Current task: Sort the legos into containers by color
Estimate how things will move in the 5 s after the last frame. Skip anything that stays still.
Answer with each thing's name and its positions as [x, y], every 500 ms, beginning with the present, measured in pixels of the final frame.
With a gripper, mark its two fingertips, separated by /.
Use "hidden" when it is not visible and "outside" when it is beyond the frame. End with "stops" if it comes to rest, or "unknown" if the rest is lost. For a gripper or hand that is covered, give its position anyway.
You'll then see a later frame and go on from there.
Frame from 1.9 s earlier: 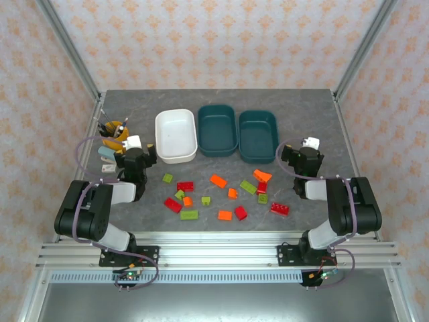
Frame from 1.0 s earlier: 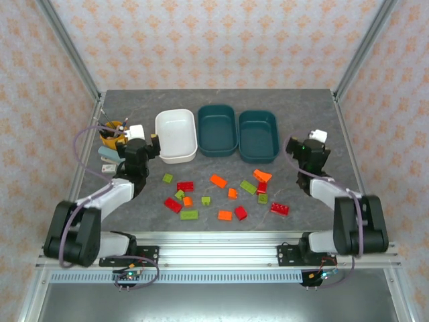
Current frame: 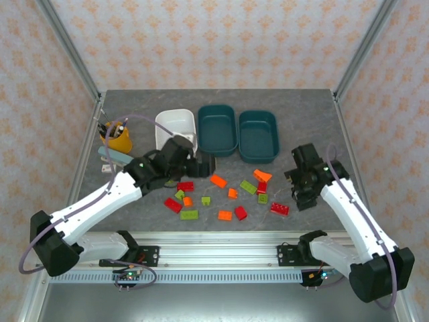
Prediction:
long red brick: [280, 209] [279, 208] [276, 189] [274, 169] [270, 150] [256, 141] [255, 142] hidden hidden [255, 141] hidden
robot's left gripper: [187, 160]/[211, 161] [202, 181]/[224, 193] [207, 184]/[228, 196] [208, 183]/[229, 196] [199, 153]/[224, 155] [185, 143]/[207, 134] [162, 164]/[183, 155] [156, 178]/[175, 177] [160, 176]/[175, 177] [166, 177]/[174, 177] [165, 158]/[172, 158]
robot's right gripper: [291, 181]/[299, 202] [278, 196]/[281, 217] [277, 199]/[278, 215] [278, 203]/[278, 211] [271, 149]/[275, 155] [253, 139]/[261, 144] [247, 132]/[261, 139] [219, 163]/[233, 164] [213, 161]/[227, 161] [211, 160]/[225, 160] [207, 151]/[222, 152]

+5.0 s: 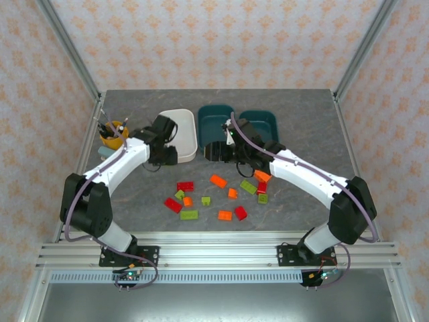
orange sloped brick: [262, 176] [262, 176] [262, 176] [262, 176] [262, 176] [262, 177] [262, 178] [261, 179] [252, 163] [227, 145] [222, 139]
robot's left gripper: [165, 161]/[172, 161] [172, 136]/[179, 135] [168, 142]/[181, 140] [168, 130]/[185, 126] [176, 167]/[193, 163] [174, 168]/[191, 163] [174, 168]/[191, 162] [173, 169]/[190, 163] [174, 165]/[190, 159] [176, 147]/[193, 140] [176, 147]/[193, 140]
robot's right gripper: [207, 152]/[222, 152] [206, 128]/[220, 130] [216, 138]/[232, 141] [246, 153]/[267, 157] [252, 173]/[270, 169] [254, 175]/[265, 170] [256, 175]/[263, 172] [256, 174]/[260, 172] [254, 160]/[257, 158] [222, 136]/[225, 135] [217, 130]/[224, 131]

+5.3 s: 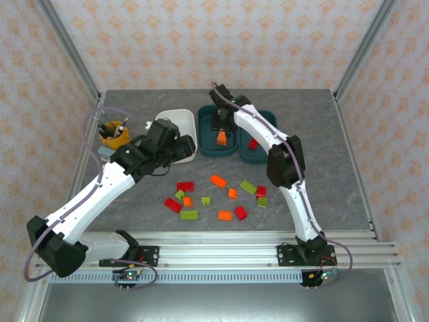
small green brick: [180, 195] [180, 195] [180, 195] [178, 195] [176, 195] [175, 182] [173, 166] [171, 150] [176, 152] hidden hidden
small red brick: [261, 192] [261, 192] [261, 192] [261, 192] [261, 192] [261, 192] [261, 192] [261, 192] [261, 192] [261, 192] [260, 180]
robot's left gripper: [172, 151]/[190, 144] [174, 183]/[188, 182] [175, 191]/[187, 192] [177, 193]/[186, 194] [177, 191]/[182, 192] [174, 159]/[179, 159] [171, 140]/[176, 140] [167, 148]/[175, 148] [165, 145]/[178, 144] [173, 154]/[188, 150] [180, 158]/[195, 153]
robot's right gripper: [215, 128]/[225, 128] [218, 157]/[232, 158] [222, 177]/[236, 179] [222, 178]/[236, 180] [222, 177]/[236, 179] [225, 165]/[239, 168] [225, 145]/[238, 150] [242, 156]/[257, 162] [255, 182]/[270, 186] [256, 194]/[268, 196] [262, 193]/[271, 195]

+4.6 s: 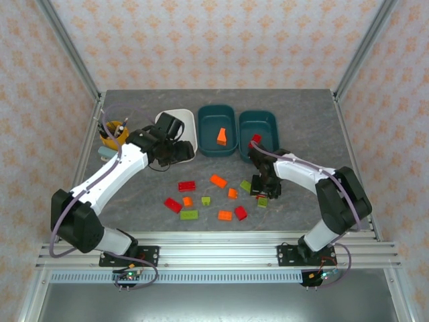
small red brick: [261, 192] [259, 176] [258, 160] [257, 145] [258, 148] [259, 149] [259, 148] [259, 148] [259, 149] [259, 149] hidden
small orange brick: [233, 193] [233, 193] [233, 193] [233, 193] [233, 193] [233, 193] [233, 193] [231, 185] [218, 150] [214, 143] [214, 145]
robot's left gripper: [174, 158]/[189, 154] [181, 159]/[196, 154] [186, 161]/[201, 156] [193, 144]/[207, 138] [192, 147]/[207, 141] [172, 169]/[188, 163] [158, 192]/[174, 186] [158, 192]/[174, 186] [166, 163]/[182, 155] [165, 157]/[181, 147] [169, 195]/[185, 188]
robot's right gripper: [256, 195]/[268, 196] [262, 193]/[271, 194] [266, 185]/[273, 186] [257, 146]/[262, 148] [255, 146]/[266, 150] [236, 157]/[252, 157] [227, 195]/[244, 195] [231, 193]/[237, 193] [217, 139]/[222, 140] [209, 143]/[220, 145] [214, 142]/[229, 142]

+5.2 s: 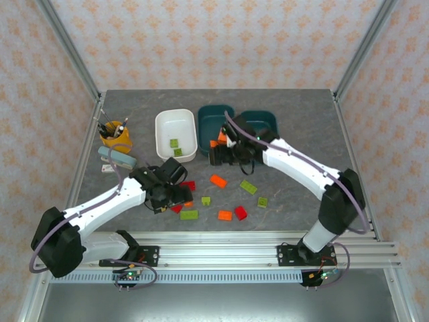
long green brick: [189, 215] [189, 215] [189, 215] hidden [196, 187] [214, 193] [217, 195] [217, 195] [218, 195] [212, 186] [202, 171]
robot's left gripper: [167, 207]/[187, 200] [174, 218]/[196, 214] [178, 218]/[200, 216] [182, 217]/[196, 216] [187, 197]/[201, 195] [174, 154]/[187, 150] [196, 189]/[220, 190] [207, 190]/[229, 192] [210, 195]/[228, 196] [211, 195]/[226, 196] [210, 188]/[224, 190]
robot's right gripper: [214, 159]/[231, 159] [222, 194]/[241, 191] [222, 194]/[240, 191] [223, 194]/[241, 192] [226, 181]/[245, 180] [221, 149]/[239, 153] [234, 172]/[252, 175] [239, 174]/[258, 178] [245, 178]/[263, 183] stops

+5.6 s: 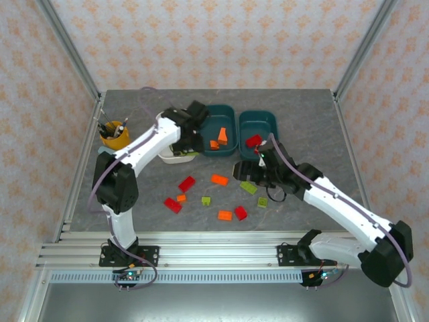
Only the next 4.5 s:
long green brick: [190, 152] [177, 135] stops
small red brick: [241, 213] [241, 213] [241, 213] [241, 213] [241, 213] [241, 213] [242, 213] hidden [269, 148] [269, 152]
robot's left gripper: [183, 153]/[197, 151] [169, 131]/[182, 128] [164, 133]/[182, 128] [167, 129]/[187, 122] [181, 191]/[202, 189] [181, 194]/[202, 191] [182, 193]/[203, 190] [185, 168]/[207, 164] [194, 157]/[217, 153] [196, 156]/[219, 152]
robot's right gripper: [237, 172]/[256, 176] [209, 139]/[226, 146] [204, 133]/[220, 140] [226, 151]/[242, 152] [237, 208]/[251, 205] [236, 217]/[250, 213] [240, 214]/[247, 212] [253, 151]/[260, 151] [265, 148]/[272, 148] [260, 148]/[274, 148]

